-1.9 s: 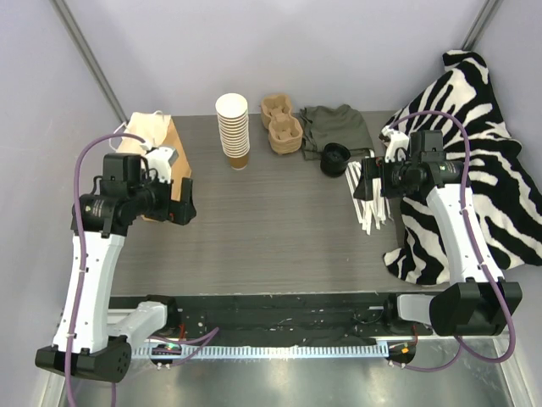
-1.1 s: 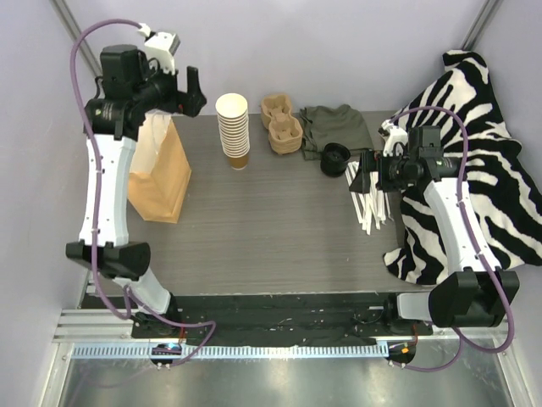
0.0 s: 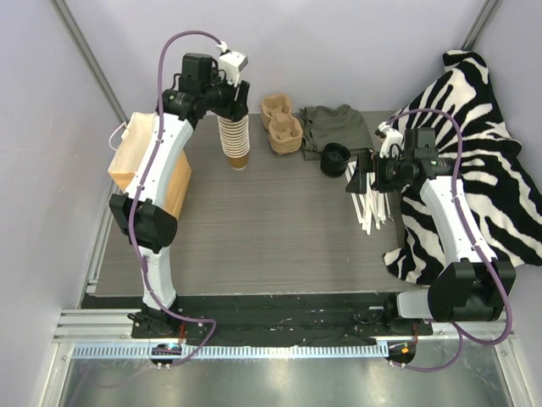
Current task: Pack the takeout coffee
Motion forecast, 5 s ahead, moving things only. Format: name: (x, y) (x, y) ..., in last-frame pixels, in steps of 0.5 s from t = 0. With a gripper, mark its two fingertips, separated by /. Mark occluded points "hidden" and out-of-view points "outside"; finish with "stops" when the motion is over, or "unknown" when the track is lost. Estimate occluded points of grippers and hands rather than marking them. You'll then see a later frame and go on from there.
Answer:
brown paper cup: (232, 111) (232, 111) (230, 111) (229, 110) (226, 104) (224, 98) hidden hidden hidden hidden hidden
robot's left gripper: (233, 103)/(248, 111) (239, 110)/(247, 115) (243, 112)/(243, 113) (241, 111)/(242, 111) (241, 104)/(241, 104) (239, 89)/(239, 89) (271, 177)/(271, 177) (283, 219)/(283, 219) (298, 219)/(298, 219) (305, 216)/(306, 217) (301, 214)/(309, 220)

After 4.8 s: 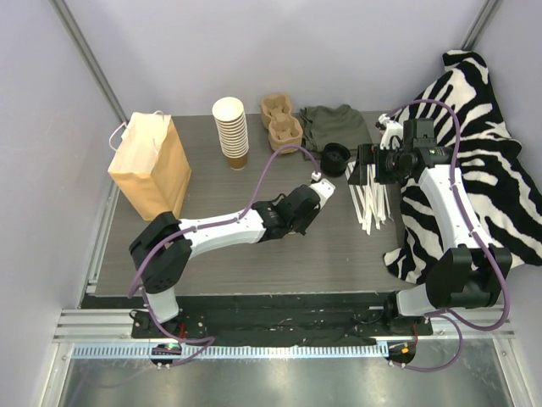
black plastic cup lid: (335, 157) (335, 157) (335, 157) (335, 157) (335, 157) (335, 157) (335, 157) (336, 156) (337, 155) (339, 150) (341, 144)
robot's left gripper: (305, 217)/(306, 218) (298, 202)/(319, 218) (261, 152)/(288, 167) (241, 167)/(265, 187) (243, 170)/(266, 189) (244, 169)/(268, 188) (247, 170)/(270, 188) stops
robot's right gripper: (350, 182)/(375, 180) (350, 181)/(375, 179) (339, 174)/(364, 165) (325, 170)/(338, 161) (331, 159)/(342, 152) (327, 163)/(338, 156) (327, 162)/(336, 156) (329, 159)/(333, 156) stops

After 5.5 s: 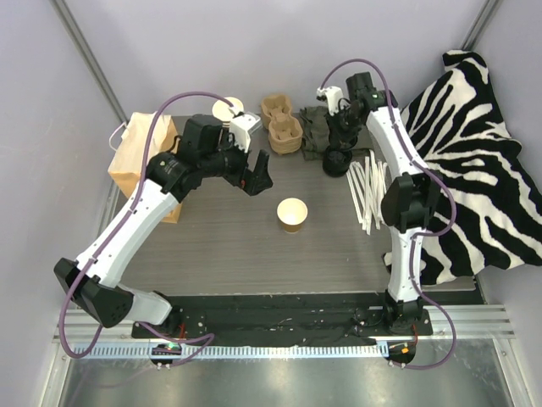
black plastic cup lid: (343, 138) (322, 165) (305, 190) (299, 197) (297, 183) (291, 197) (283, 223) (283, 232) (279, 209) (273, 172) (273, 151)
robot's left gripper: (249, 166)/(272, 183) (236, 181)/(253, 213) (275, 192)/(277, 216) (289, 205)/(289, 213) (252, 168)/(264, 180) (263, 176)/(272, 210) (280, 206)/(276, 237) (280, 226)/(277, 239) (277, 234)/(277, 242) (270, 170)/(275, 171) (273, 155)/(278, 155)
robot's right gripper: (332, 145)/(333, 145) (315, 161)/(315, 161) (304, 189)/(304, 189) (297, 198)/(297, 198) (297, 174)/(297, 174) (292, 197)/(292, 198) (283, 218)/(283, 218) (279, 229)/(279, 229) (305, 162)/(303, 166) (323, 165)/(331, 171) (309, 168)/(315, 175)

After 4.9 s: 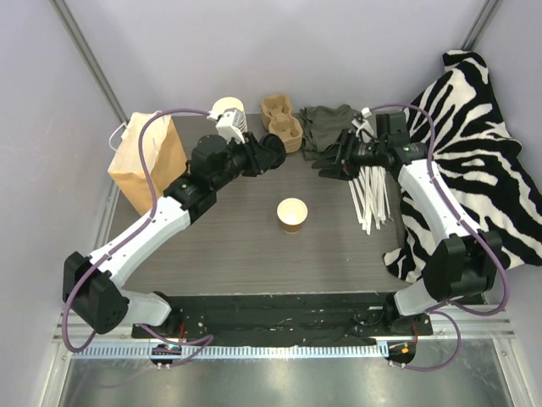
black plastic cup lid: (272, 152) (276, 149) (275, 148) (275, 149) (276, 149) (283, 150) (303, 159) (298, 184) (293, 203) stops
robot's left gripper: (271, 154)/(277, 154) (275, 152)/(281, 151) (274, 151)/(279, 150) (274, 152)/(280, 151) (275, 152)/(281, 151) (262, 158)/(280, 154) (226, 175)/(253, 184) (222, 206)/(244, 219) (229, 218)/(248, 229) stops
robot's right gripper: (313, 167)/(320, 174) (302, 149)/(306, 156) (289, 153)/(293, 159) (287, 154)/(289, 159) (287, 158)/(287, 158) (299, 157)/(299, 157) (322, 160)/(322, 160) (307, 194)/(307, 194) (302, 193)/(302, 193) stops

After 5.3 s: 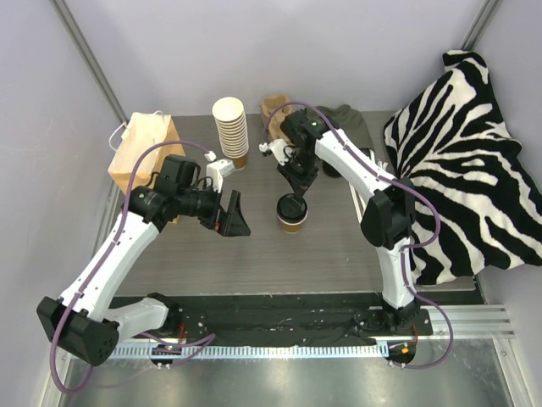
robot's left gripper: (231, 221)/(250, 231) (231, 222)/(250, 232) (231, 222)/(251, 231) (231, 223)/(251, 232) (232, 224)/(251, 233) (232, 224)/(251, 233) (233, 224)/(252, 232) (234, 224)/(253, 233) (241, 209)/(258, 219) (277, 207)/(281, 207) (288, 202)/(289, 202)
robot's right gripper: (299, 197)/(299, 197) (299, 197)/(299, 197) (301, 196)/(301, 196) (302, 200)/(302, 200) (300, 199)/(300, 199) (300, 198)/(300, 198) (298, 198)/(298, 198) (292, 203)/(302, 190) (300, 183)/(314, 169) (302, 208)/(303, 208) (296, 205)/(296, 205)

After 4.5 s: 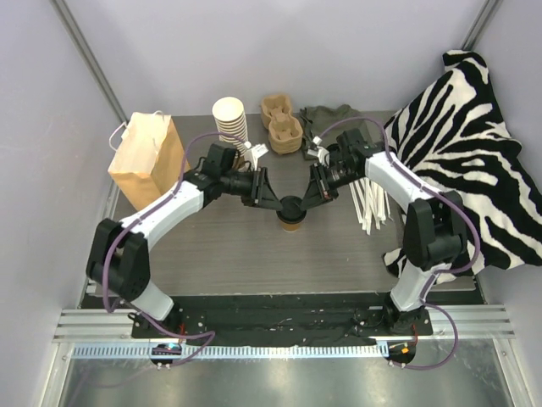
robot's left gripper: (278, 207)/(282, 207) (289, 202)/(289, 202) (287, 212)/(287, 212) (286, 206)/(286, 206) (287, 203)/(287, 203) (280, 203)/(282, 203) (283, 200)/(286, 199) (291, 210)/(292, 209) stops
robot's right gripper: (301, 207)/(302, 207) (296, 206)/(296, 206) (296, 211)/(296, 211) (295, 212)/(295, 212) (294, 212)/(294, 212) (295, 212)/(295, 212) (293, 207)/(293, 207) (293, 203)/(293, 203) (297, 204)/(297, 204) (301, 207)/(301, 207) (298, 192)/(298, 192)

